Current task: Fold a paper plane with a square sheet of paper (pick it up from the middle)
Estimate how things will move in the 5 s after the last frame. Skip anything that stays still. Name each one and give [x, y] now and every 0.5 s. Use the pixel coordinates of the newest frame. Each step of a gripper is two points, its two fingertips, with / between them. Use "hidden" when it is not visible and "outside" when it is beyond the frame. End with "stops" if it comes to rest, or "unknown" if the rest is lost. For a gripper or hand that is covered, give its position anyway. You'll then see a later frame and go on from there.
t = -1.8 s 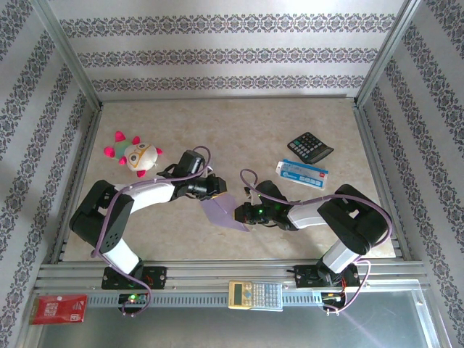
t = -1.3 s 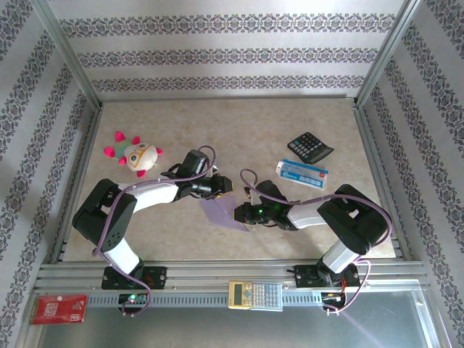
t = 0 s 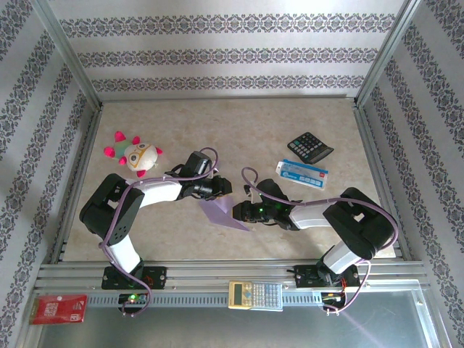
purple sheet of paper: [223, 208] [225, 207] [231, 207] [234, 209] [235, 212] stops
robot's left gripper: [228, 193]/[232, 191] [228, 192]/[233, 190] [220, 175]/[227, 172] [222, 211]/[222, 210] [222, 215]/[223, 214] [222, 214]/[223, 213] [222, 213]/[222, 213] [220, 210]/[220, 210] stops
robot's right gripper: [231, 214]/[234, 215] [229, 211]/[230, 211] [240, 204]/[240, 204] [244, 210]/[244, 210] [242, 214]/[243, 214] [239, 217]/[240, 217] [236, 220]/[237, 220] [236, 223]/[237, 222] [235, 223]/[236, 223] [235, 218]/[236, 218] [235, 218]/[235, 218]

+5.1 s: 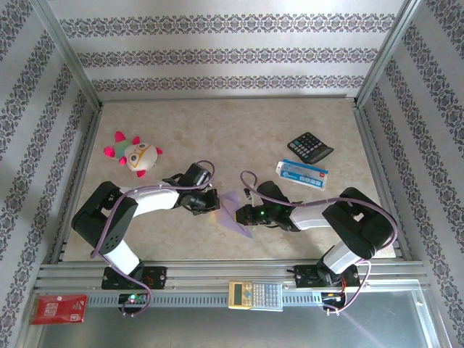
robot's left gripper: [218, 208]/[219, 208] [216, 209]/[217, 209] [217, 209]/[217, 209] [221, 201]/[223, 200] [230, 200]/[231, 199] stops
robot's right gripper: [235, 217]/[235, 217] [236, 216]/[236, 216] [238, 215]/[238, 215] [238, 215]/[238, 215] [238, 214]/[238, 214] [238, 214]/[238, 214] [238, 214]/[238, 214] [238, 214]/[238, 214] [237, 213]/[238, 214] [240, 215]/[242, 215] [247, 220]/[250, 221]

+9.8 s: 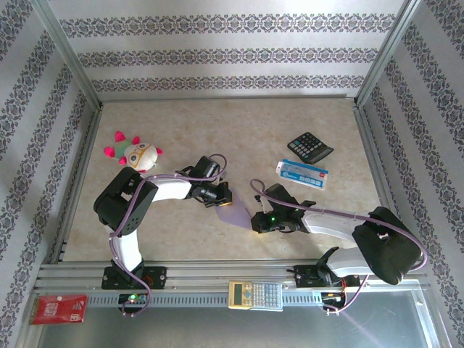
robot's right gripper: [253, 226]/[254, 225] [253, 226]/[254, 226] [255, 228]/[255, 228] [260, 232]/[260, 232] [252, 221]/[252, 221] [242, 220]/[243, 220] [246, 221]/[246, 221] [252, 227]/[252, 227] [254, 226]/[254, 226] [251, 222]/[251, 222] [254, 225]/[254, 225]

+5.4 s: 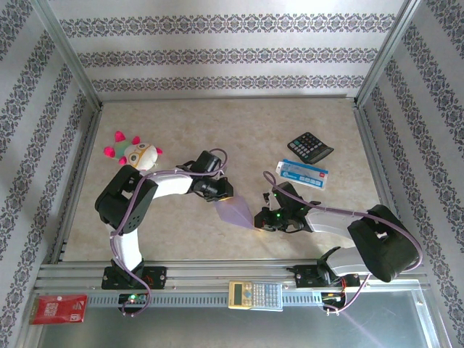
robot's left gripper: [230, 197]/[233, 196] [233, 206]/[234, 205] [250, 218]/[251, 218] [251, 219]/[251, 219] [251, 220]/[251, 220] [246, 216]/[247, 215] [236, 207]/[237, 206] [227, 198]/[227, 198] [221, 194]/[221, 193] [210, 183]/[212, 182] [213, 190]/[217, 188]
robot's right gripper: [254, 225]/[254, 225] [254, 225]/[254, 225] [254, 225]/[254, 225] [255, 225]/[255, 225] [255, 225]/[255, 225] [255, 225]/[255, 225] [255, 225]/[255, 225] [255, 225]/[255, 225] [255, 226]/[255, 226] [255, 225]/[255, 225] [248, 205]/[257, 205]

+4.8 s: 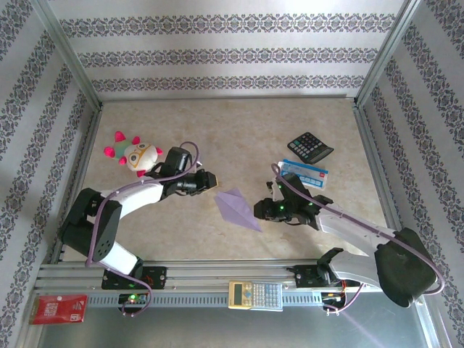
purple sheet of paper: [236, 209] [236, 209] [237, 208] [239, 207] [280, 183] [265, 195] [254, 201] [247, 201] [242, 201] [239, 199] [236, 198]
robot's left gripper: [214, 185]/[218, 183] [213, 190]/[217, 188] [213, 190]/[216, 188] [212, 190]/[216, 188] [199, 177]/[204, 175] [186, 185]/[191, 181] [193, 197]/[197, 194] [216, 204]/[218, 203] [217, 204]/[218, 204] [232, 217]/[233, 217] [229, 216]/[229, 216]
robot's right gripper: [254, 213]/[260, 214] [239, 201]/[248, 201] [238, 203]/[243, 203] [244, 199]/[244, 199] [285, 167]/[285, 167] [253, 194]/[254, 193] [240, 196]/[245, 195] [248, 209]/[249, 209] [237, 211]/[237, 211] [250, 183]/[253, 186] [255, 193]/[261, 195]

